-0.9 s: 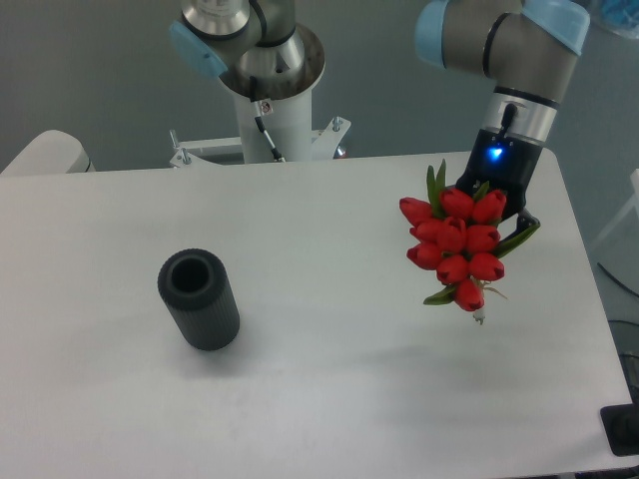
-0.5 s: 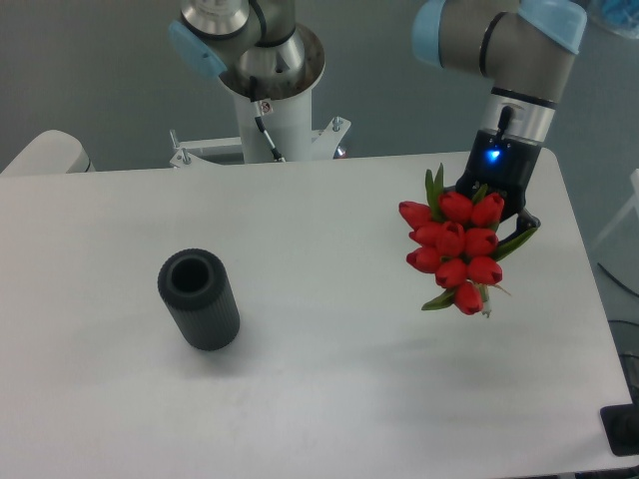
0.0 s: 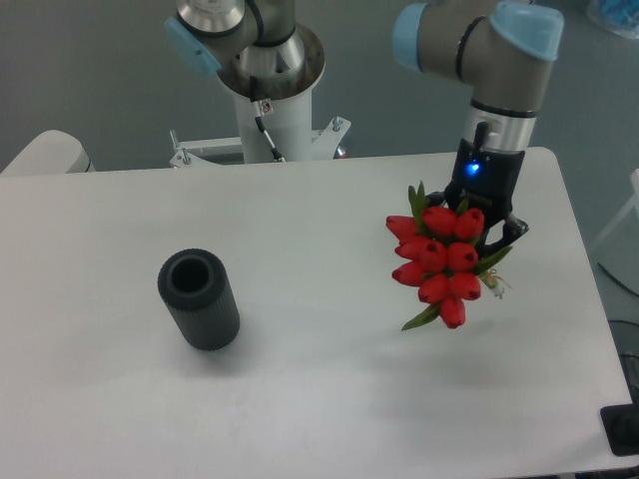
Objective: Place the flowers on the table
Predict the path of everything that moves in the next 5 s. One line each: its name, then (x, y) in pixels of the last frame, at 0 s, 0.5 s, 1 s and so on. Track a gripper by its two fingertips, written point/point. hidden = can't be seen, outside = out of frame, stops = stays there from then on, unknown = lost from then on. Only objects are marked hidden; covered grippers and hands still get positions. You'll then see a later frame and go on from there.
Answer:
red tulip bouquet: (444, 259) (414, 270) (395, 275) (394, 286) (386, 295) (376, 302) (368, 308) stops
black two-finger gripper: (461, 247)/(477, 253) (437, 255)/(451, 262) (413, 257)/(427, 267) (404, 264)/(418, 271) (394, 272)/(409, 278) (383, 281)/(398, 287) (375, 288)/(390, 294) (366, 289)/(397, 298) (379, 276)/(420, 294) (423, 250)/(464, 280) (479, 219)/(517, 258)

